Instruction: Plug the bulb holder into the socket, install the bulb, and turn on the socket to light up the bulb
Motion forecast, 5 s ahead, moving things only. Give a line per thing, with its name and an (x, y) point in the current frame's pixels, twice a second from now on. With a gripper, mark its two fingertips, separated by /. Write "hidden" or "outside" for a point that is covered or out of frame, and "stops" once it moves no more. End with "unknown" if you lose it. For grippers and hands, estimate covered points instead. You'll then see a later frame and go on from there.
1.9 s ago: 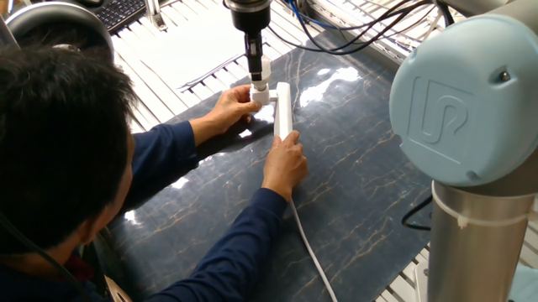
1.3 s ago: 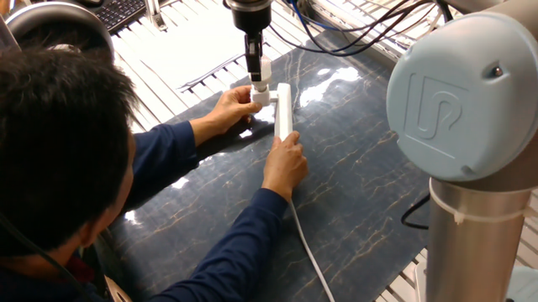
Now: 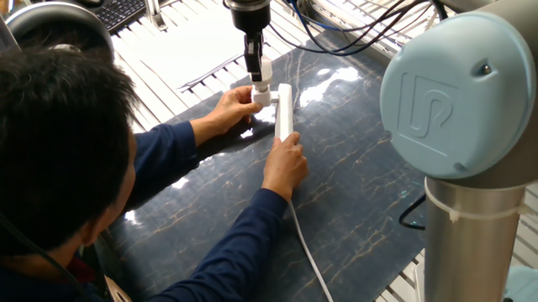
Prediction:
gripper: (257, 86)/(258, 76) (256, 88)/(258, 74) (256, 88)/(257, 73) (257, 87)/(257, 71) (257, 85)/(257, 68) (257, 81)/(256, 64) (258, 80)/(257, 62) (256, 75)/(255, 57) (254, 75)/(252, 56) (254, 79)/(250, 60) (261, 79)/(252, 60)

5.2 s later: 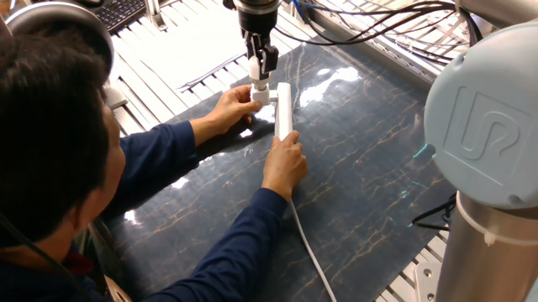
gripper: (264, 77)/(253, 60) (264, 77)/(252, 62) (258, 73)/(256, 71) (257, 73)/(257, 72) stops

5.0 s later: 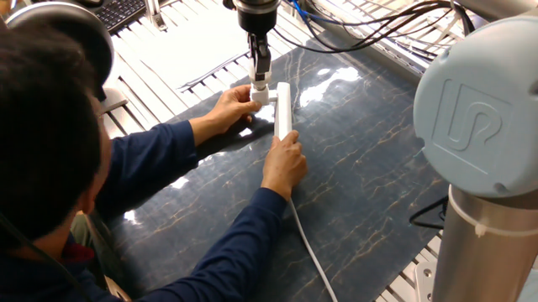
gripper: (258, 76)/(258, 75) (258, 78)/(258, 77) (258, 79)/(258, 79) (258, 80)/(258, 80) (258, 81)/(258, 80) (258, 82)/(258, 81) (257, 82)/(258, 82) (256, 83)/(259, 81) (252, 86)/(261, 77) (248, 87)/(262, 72) (246, 86)/(259, 70)

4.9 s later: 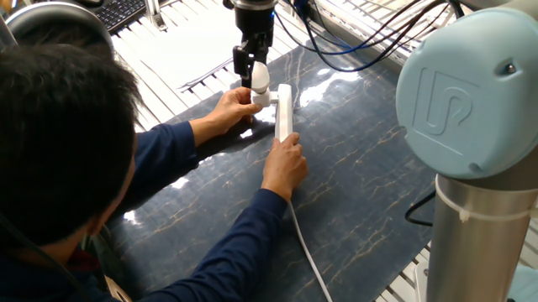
gripper: (246, 86)/(259, 71) (251, 82)/(260, 64) (254, 76)/(259, 56) (254, 72)/(254, 50) (256, 80)/(253, 59) (259, 77)/(249, 57) (260, 79)/(246, 60) (266, 83)/(251, 66) (272, 80)/(256, 65) (267, 75)/(261, 70) (265, 73)/(264, 73)

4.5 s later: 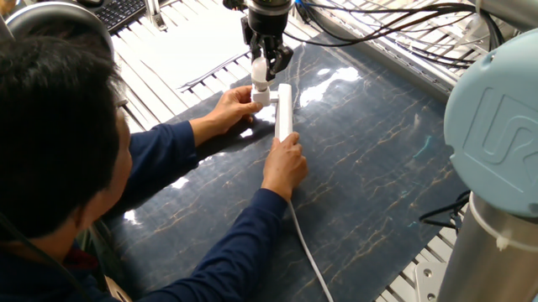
gripper: (267, 75)/(261, 70) (265, 73)/(264, 73) (264, 74)/(264, 74) (263, 77)/(263, 77) stops

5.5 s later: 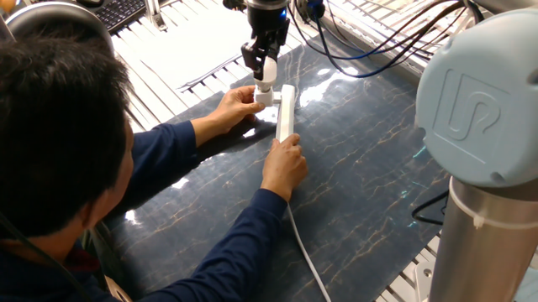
gripper: (259, 81)/(262, 78) (252, 83)/(265, 73) (246, 82)/(263, 69) (251, 78)/(265, 63) (258, 72)/(268, 55) (257, 71)/(266, 53) (256, 72)/(260, 54) (258, 79)/(258, 62) (264, 79)/(259, 62) (267, 77)/(258, 60) (268, 75)/(256, 60)

